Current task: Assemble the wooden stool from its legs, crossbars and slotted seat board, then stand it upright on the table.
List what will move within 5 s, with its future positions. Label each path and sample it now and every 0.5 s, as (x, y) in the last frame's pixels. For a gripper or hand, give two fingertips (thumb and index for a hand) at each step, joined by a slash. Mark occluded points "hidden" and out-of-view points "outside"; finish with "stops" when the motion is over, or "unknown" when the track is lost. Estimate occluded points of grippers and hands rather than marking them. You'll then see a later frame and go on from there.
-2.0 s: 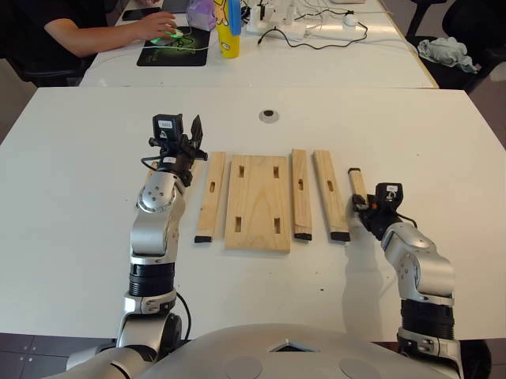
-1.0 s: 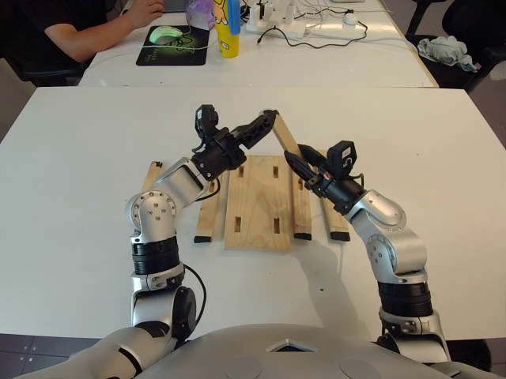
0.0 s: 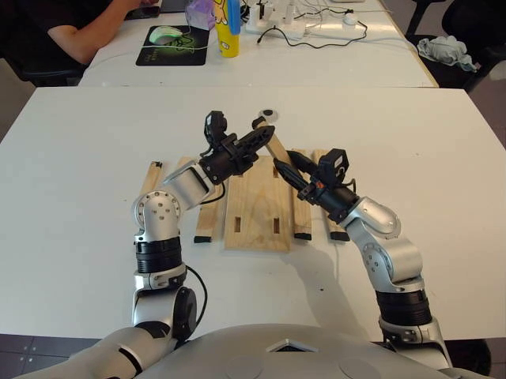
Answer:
short wooden crossbar: (277, 149) (265, 145) (225, 148) (195, 162) (196, 165) (197, 167) (198, 168) (199, 168) (199, 165) stops
left gripper: (264, 127)/(275, 127) (251, 123)/(261, 122) (209, 127)/(218, 126) (178, 142)/(186, 143) (178, 145)/(186, 146) (181, 148)/(189, 149) (185, 149)/(193, 151) (189, 150)/(198, 152) (188, 148)/(205, 150) (180, 72)/(195, 71) (178, 39)/(187, 39)
right gripper: (274, 158)/(287, 151) (279, 165)/(293, 156) (295, 172)/(311, 165) (307, 172)/(323, 167) (306, 171)/(322, 166) (303, 171)/(319, 165) (300, 171)/(316, 165) (297, 171)/(312, 165) (293, 172)/(309, 165) stops

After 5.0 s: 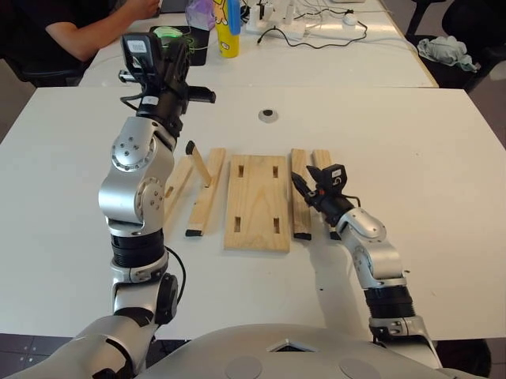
short wooden crossbar: (198, 164) (198, 168) (198, 171) (191, 177) (185, 183) (183, 184) (183, 184) (173, 125) (222, 58) (241, 63) (258, 87)
slotted wooden leg: (206, 192) (211, 192) (217, 192) (215, 191) (212, 190) (212, 190) (213, 190) (204, 136) (253, 98) (260, 108) (267, 131)
left gripper: (178, 39)/(187, 39) (188, 87)/(196, 86) (198, 135)/(206, 133) (198, 157)/(212, 157) (199, 179)/(218, 181) (202, 195)/(223, 197) (208, 203)/(222, 205) (192, 150)/(203, 152) (227, 115)/(234, 126) (237, 120)/(241, 133) (247, 139)/(249, 150)
right gripper: (291, 171)/(306, 166) (290, 171)/(305, 165) (289, 171)/(304, 164) (290, 174)/(306, 169) (291, 178)/(307, 173) (291, 179)/(307, 174) (290, 176)/(306, 171) (290, 173)/(306, 168) (299, 104)/(304, 123) (305, 85)/(300, 115) (300, 88)/(296, 129)

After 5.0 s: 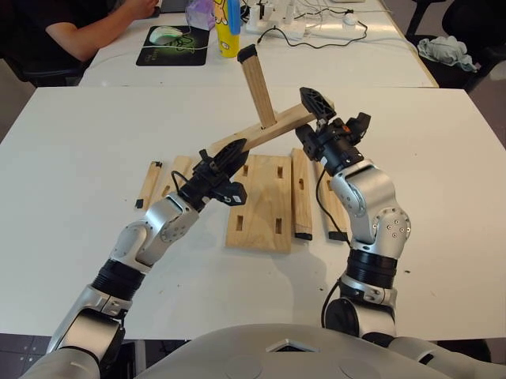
short wooden crossbar: (258, 87) (258, 85) (265, 91) (302, 102) (309, 107) (303, 110) (301, 109) (295, 106) (301, 115) (303, 120) (300, 127)
slotted wooden leg: (267, 131) (268, 129) (271, 133) (320, 131) (327, 133) (322, 134) (320, 134) (317, 129) (329, 135) (335, 137) (335, 139)
slotted wooden seat board: (261, 202) (261, 202) (261, 202) (261, 202) (261, 202) (261, 201) (262, 197) (260, 180) (259, 171) stops
left gripper: (247, 139)/(249, 150) (247, 138)/(250, 149) (250, 120)/(262, 136) (235, 144)/(257, 172) (271, 210)/(273, 239) (282, 219)/(283, 245) (278, 236)/(280, 243) (280, 221)/(281, 224) (267, 174)/(270, 177) (240, 179)/(252, 190) (239, 186)/(252, 197)
right gripper: (300, 88)/(296, 129) (300, 99)/(300, 125) (302, 107)/(302, 129) (347, 108)/(347, 128) (354, 110)/(354, 130) (347, 111)/(348, 130) (344, 111)/(346, 130) (341, 104)/(343, 124) (353, 109)/(357, 128) (357, 109)/(362, 128) (353, 109)/(361, 128)

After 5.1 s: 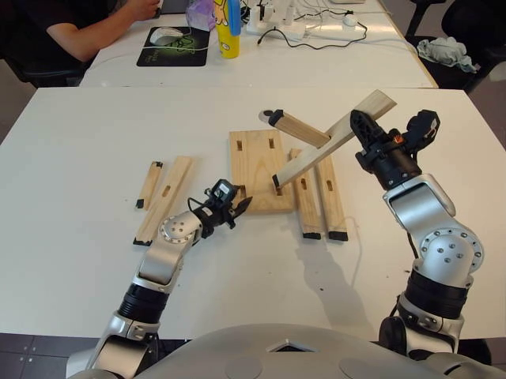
short wooden crossbar: (299, 129) (291, 139) (283, 148) (275, 155) (268, 159) (270, 156) (270, 152) (269, 152) stops
slotted wooden leg: (334, 140) (330, 145) (327, 150) (320, 152) (311, 152) (312, 147) (312, 143) stops
slotted wooden seat board: (259, 171) (261, 171) (262, 171) (262, 171) (262, 171) (264, 168) (263, 164) stops
left gripper: (240, 186)/(252, 197) (243, 188)/(255, 197) (247, 189)/(257, 197) (249, 190)/(258, 197) (249, 190)/(259, 198) (250, 186)/(259, 195) (241, 180)/(261, 190) (240, 179)/(261, 189) (240, 177)/(260, 187) stops
right gripper: (353, 110)/(361, 128) (345, 117)/(359, 131) (337, 125)/(357, 134) (325, 129)/(347, 135) (311, 131)/(332, 134) (303, 144)/(326, 145) (333, 97)/(357, 96) outside outside outside outside
person's hand: (153, 2)/(159, 2) (154, 2)/(160, 3) (155, 2)/(162, 3) (156, 3)/(163, 6) (157, 6)/(164, 10) (157, 6)/(164, 11) (154, 2)/(161, 6) stops

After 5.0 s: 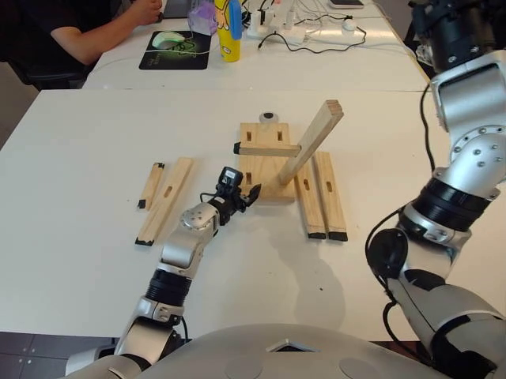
slotted wooden leg: (308, 194) (308, 194) (308, 194) (308, 194) (308, 194) (312, 192) (358, 116) (348, 94) (280, 138) (257, 156) (256, 160)
left gripper: (240, 175)/(261, 184) (236, 177)/(256, 185) (236, 178)/(256, 187) (237, 178)/(258, 187) (237, 178)/(258, 187) (238, 178)/(258, 186) (234, 181)/(255, 190) (225, 163)/(244, 174) (217, 129)/(230, 142) (214, 137)/(241, 147) (218, 142)/(245, 149)
right gripper: outside (334, 167)/(343, 166) (310, 187)/(327, 184) (303, 198)/(327, 193) (300, 204)/(325, 198) (304, 200)/(325, 196) (350, 131)/(370, 132) (354, 117)/(369, 114) (314, 168)/(316, 154) (298, 185)/(296, 169) (296, 191)/(293, 176)

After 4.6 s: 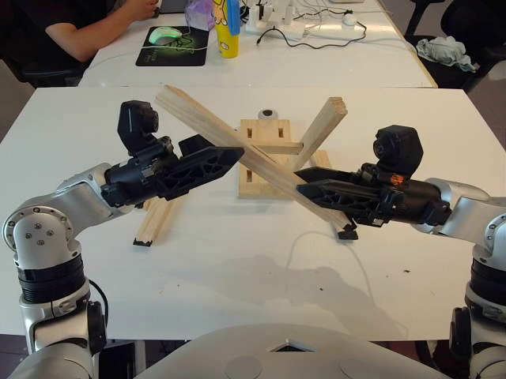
short wooden crossbar: (269, 147) (269, 147) (269, 147) (269, 147) (269, 147) (269, 147) (274, 147) (276, 147) (278, 147) stops
slotted wooden leg: (313, 141) (313, 141) (313, 141) (313, 141) (313, 141) (313, 141) (319, 138) (320, 138) (321, 136) (322, 134) (323, 133)
slotted wooden leg: (255, 158) (256, 161) (252, 168) (241, 181) (176, 159) (168, 105) (192, 120) (202, 125) (209, 133) (217, 142) (225, 151)
left gripper: (213, 141)/(244, 150) (219, 142)/(245, 149) (222, 148)/(243, 154) (221, 162)/(239, 171) (157, 144)/(175, 152) (152, 94)/(170, 100) (180, 111)/(202, 122) (190, 117)/(212, 127) (197, 126)/(218, 137) (203, 134)/(224, 146) (210, 143)/(230, 156)
right gripper: (296, 187)/(294, 171) (296, 192)/(293, 177) (298, 192)/(297, 178) (304, 186)/(308, 174) (265, 210)/(272, 202) (255, 185)/(264, 182) (263, 186)/(272, 182) (274, 186)/(283, 183) (278, 184)/(288, 181) (283, 181)/(293, 178) (287, 178)/(297, 175)

